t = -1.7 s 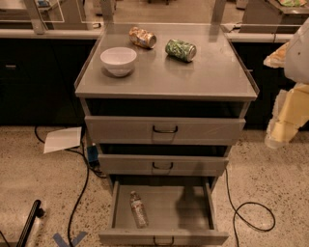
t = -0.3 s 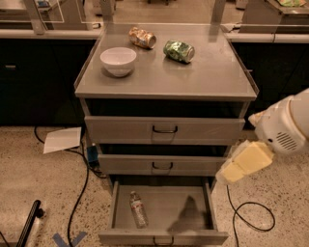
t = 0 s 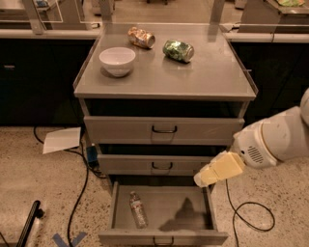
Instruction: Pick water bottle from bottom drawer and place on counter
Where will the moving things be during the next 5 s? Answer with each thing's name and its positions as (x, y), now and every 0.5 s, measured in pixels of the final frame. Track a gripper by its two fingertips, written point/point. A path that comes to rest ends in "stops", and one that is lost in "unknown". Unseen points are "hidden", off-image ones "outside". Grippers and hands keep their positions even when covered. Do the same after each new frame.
gripper: (196, 182)/(202, 171) (190, 175)/(196, 167) (185, 177)/(192, 169) (170, 190)/(176, 183) (161, 195)/(167, 189) (155, 197)/(161, 191) (150, 196)/(155, 191) (145, 198)/(149, 194) (138, 209)/(142, 204) (134, 215)/(139, 209) (133, 217)/(138, 211)

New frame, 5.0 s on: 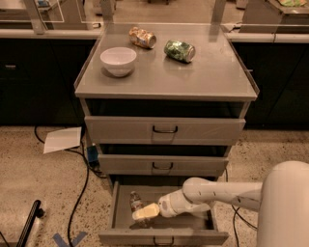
clear plastic water bottle: (139, 210) (139, 210) (139, 210) (139, 210) (139, 210) (139, 210) (139, 210) (139, 210) (136, 211) (132, 211) (130, 210)
gripper: (133, 217)/(138, 211) (133, 216)/(137, 211) (132, 215)/(136, 210) (131, 214)/(135, 210) (129, 214)/(133, 210) (127, 213)/(131, 210) (124, 214)/(128, 210) (122, 214)/(127, 210) (125, 215)/(128, 211) (128, 217)/(131, 213) (129, 218)/(131, 213)

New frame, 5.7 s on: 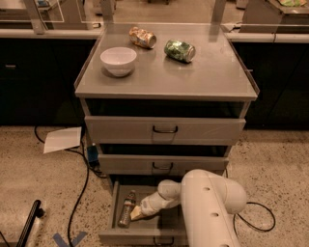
gripper: (131, 219)/(132, 215) (132, 219)/(133, 215) (133, 219)/(134, 215) (125, 216)/(128, 213) (122, 215)/(126, 212) (120, 215)/(124, 212) (120, 216)/(124, 212) (113, 216)/(117, 212) (108, 216)/(114, 213) (106, 217)/(112, 213) (108, 219)/(113, 214)

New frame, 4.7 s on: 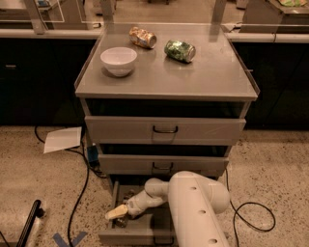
clear plastic water bottle: (125, 209) (123, 210) (121, 211) (126, 211) (131, 210) (136, 210) (141, 209) (146, 206) (145, 206) (146, 198) (142, 197)
gripper: (106, 217)/(112, 213) (109, 219)/(114, 214) (112, 220)/(116, 215) (118, 221)/(122, 216) (124, 223)/(128, 218) (130, 224)/(134, 219) (137, 224)/(140, 220) (144, 220)/(147, 215) (142, 221)/(146, 216) (143, 217)/(147, 209) (140, 219)/(144, 208)

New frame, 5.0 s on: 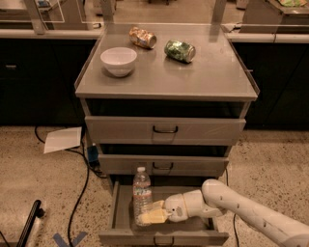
clear plastic water bottle: (142, 197) (141, 197) (140, 190) (137, 183) (134, 184) (140, 165) (147, 136) (153, 106) (154, 80) (152, 70) (152, 63)
gripper: (140, 219)/(144, 208) (138, 219)/(143, 207) (138, 215)/(144, 200) (137, 212)/(143, 194) (135, 212)/(140, 194) (141, 195)/(147, 177) (149, 167)/(154, 149) (151, 138)/(159, 121) (149, 112)/(159, 98) (146, 102)/(157, 89) (146, 95)/(156, 82)

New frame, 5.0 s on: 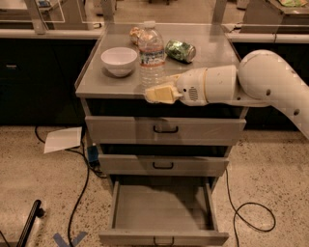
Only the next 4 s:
clear plastic water bottle: (152, 63) (158, 50) (165, 42) (174, 45) (180, 49) (180, 49) (176, 49) (167, 60) (146, 72)
gripper: (146, 95)/(156, 82) (151, 80)/(161, 69) (158, 70)/(167, 62) (166, 72)/(174, 64) (171, 73)/(179, 66) (171, 73)/(178, 66) (167, 74)/(174, 68) (164, 75)/(170, 69) (160, 76)/(167, 70)

